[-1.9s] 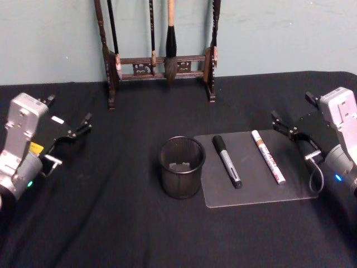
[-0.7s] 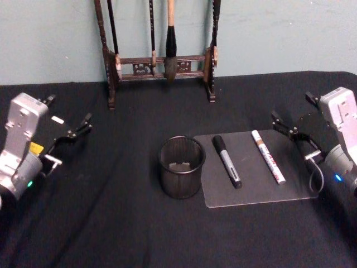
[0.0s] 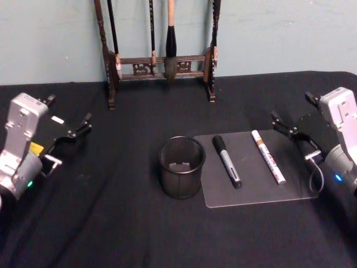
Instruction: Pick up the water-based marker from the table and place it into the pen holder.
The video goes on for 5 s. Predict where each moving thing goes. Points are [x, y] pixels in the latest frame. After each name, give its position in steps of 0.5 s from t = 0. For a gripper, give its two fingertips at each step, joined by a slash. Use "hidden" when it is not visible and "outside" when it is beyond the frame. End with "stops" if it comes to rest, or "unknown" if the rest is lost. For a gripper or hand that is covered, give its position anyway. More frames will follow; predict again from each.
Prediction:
robot's right gripper: [276, 117]/[308, 98] [278, 117]/[311, 99] [273, 125]/[303, 109] [261, 131]/[290, 117] [253, 141]/[281, 128] [249, 148]/[276, 136] [248, 155]/[275, 141] [249, 156]/[276, 143] [248, 159]/[275, 146] stops

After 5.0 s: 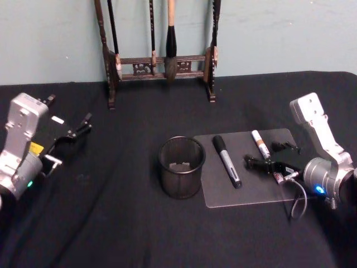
white paint marker: [268, 157] [268, 157] [266, 157] [260, 130] [255, 103] [222, 95] [189, 106] [175, 120] [169, 131] [167, 137] [172, 153]
robot's right gripper: [250, 160]/[274, 148] [255, 157]/[268, 151] [260, 155]/[265, 153] [258, 138]/[263, 135] [249, 99]/[255, 95] [217, 91]/[222, 87] [182, 107]/[186, 103] [169, 120]/[173, 116] [163, 131]/[167, 127] [163, 131]/[168, 127] [157, 135]/[171, 121]

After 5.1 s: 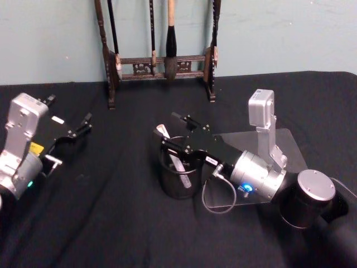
robot's right gripper: [156, 136]/[172, 121] [158, 134]/[180, 113] [193, 112]/[220, 94] [219, 126]/[246, 109] [217, 145]/[243, 127] [212, 157]/[237, 140] [210, 161]/[235, 144] [210, 164]/[235, 147] [209, 166]/[234, 149] [209, 166]/[234, 150] [214, 163]/[229, 152]

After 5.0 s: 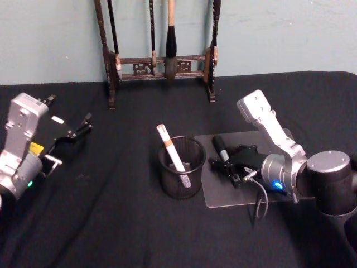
gray marker with black cap: [227, 161] [225, 160] [223, 155] [221, 121] [206, 110] [192, 115] [179, 119] [175, 125] [175, 137] [179, 155] [180, 158]
robot's right gripper: [214, 163]/[229, 152] [219, 159]/[225, 156] [217, 152]/[222, 149] [215, 119]/[221, 116] [199, 107]/[205, 104] [179, 112]/[184, 108] [172, 119]/[177, 115] [170, 124]/[175, 121] [169, 129]/[174, 125] [166, 130]/[176, 123] [160, 134]/[181, 119]

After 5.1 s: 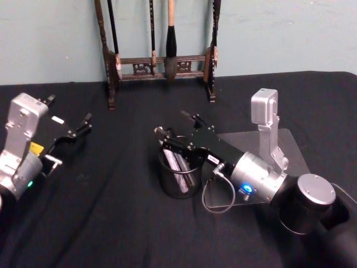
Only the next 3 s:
robot's right gripper: [159, 135]/[182, 118] [168, 126]/[192, 108] [215, 98]/[243, 84] [242, 108]/[273, 93] [247, 122]/[278, 106] stops

